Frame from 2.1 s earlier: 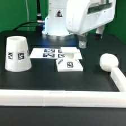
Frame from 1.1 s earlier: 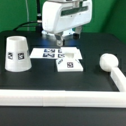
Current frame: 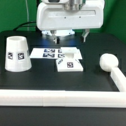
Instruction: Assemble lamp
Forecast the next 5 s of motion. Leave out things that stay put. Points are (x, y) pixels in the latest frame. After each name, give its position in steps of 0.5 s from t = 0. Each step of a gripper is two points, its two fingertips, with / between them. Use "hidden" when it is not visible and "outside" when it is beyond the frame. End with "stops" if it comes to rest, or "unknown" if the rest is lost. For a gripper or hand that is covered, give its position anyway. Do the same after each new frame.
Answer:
white square lamp base: (70, 61) (70, 61) (70, 61) (69, 61) (69, 61) (77, 66) (90, 75) (99, 83) (107, 84) (107, 85) (105, 85)
gripper: (59, 43)/(80, 42) (59, 46)/(80, 45) (59, 53)/(80, 52) (60, 54)/(78, 53) (61, 54)/(77, 53) (67, 57)/(84, 55) (82, 67)/(100, 64) (90, 77)/(110, 74) (98, 78)/(120, 76) (96, 79)/(123, 76) (82, 66)/(108, 64)

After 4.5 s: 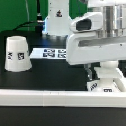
white square lamp base: (107, 85) (105, 85) (103, 84) (101, 84) stops
gripper: (96, 79)/(123, 76) (82, 66)/(108, 64) (93, 53)/(118, 51) (96, 53)/(121, 52) (98, 55)/(121, 54) (101, 53)/(124, 51) (101, 55)/(123, 53) (99, 57)/(121, 56) (97, 62)/(118, 61) (97, 65)/(117, 64) (99, 65)/(116, 64)

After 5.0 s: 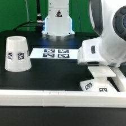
white lamp bulb: (109, 62) (105, 52) (104, 48) (102, 46) (97, 44) (91, 42) (97, 32) (98, 34) (100, 38) (103, 43) (104, 48)
gripper: (99, 65)/(116, 64) (97, 60)/(115, 57) (94, 49)/(113, 45) (93, 52)/(112, 47) (88, 49)/(109, 44) (82, 48)/(103, 45) (88, 32)/(110, 29) (91, 33)/(114, 30) (88, 37)/(110, 36) (94, 44)/(115, 42) (95, 49)/(116, 46)

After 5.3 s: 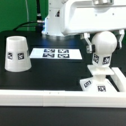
white square lamp base: (100, 82) (100, 82) (99, 83) (99, 83) (99, 83) (99, 83) (99, 83) (99, 83) (100, 83) (102, 82) (106, 83)
white lamp bulb: (103, 51) (103, 51) (103, 51) (102, 51) (103, 51) (104, 51) (103, 51) (103, 51) (102, 51) (104, 51) (108, 52)
gripper: (94, 52)/(115, 49) (93, 52)/(113, 50) (89, 52)/(114, 50) (90, 42)/(116, 40) (94, 45)/(118, 41) (92, 49)/(115, 43) (91, 49)/(114, 44) (91, 49)/(113, 44) (93, 49)/(111, 45) (94, 49)/(117, 46) (96, 47)/(120, 48)

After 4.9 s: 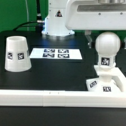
white lamp bulb: (107, 52) (111, 51) (113, 51) (111, 53) (109, 54) stops
gripper: (96, 47)/(120, 48) (101, 46)/(124, 50) (107, 45)/(124, 50) (103, 44)/(125, 50) (96, 46)/(124, 47) (94, 48)/(122, 45) (96, 51)/(119, 45) (99, 52)/(115, 44) (109, 57)/(111, 47) (118, 57)/(111, 47) (117, 57)/(109, 49)

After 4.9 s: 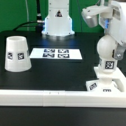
gripper: (117, 57)/(109, 49) (116, 57)/(110, 49) (111, 57)/(115, 49) (106, 56)/(120, 51) (101, 55)/(121, 52) (96, 54)/(122, 54) (100, 53)/(123, 57) (102, 51)/(122, 57) (100, 51)/outside (97, 54)/outside (99, 56)/outside

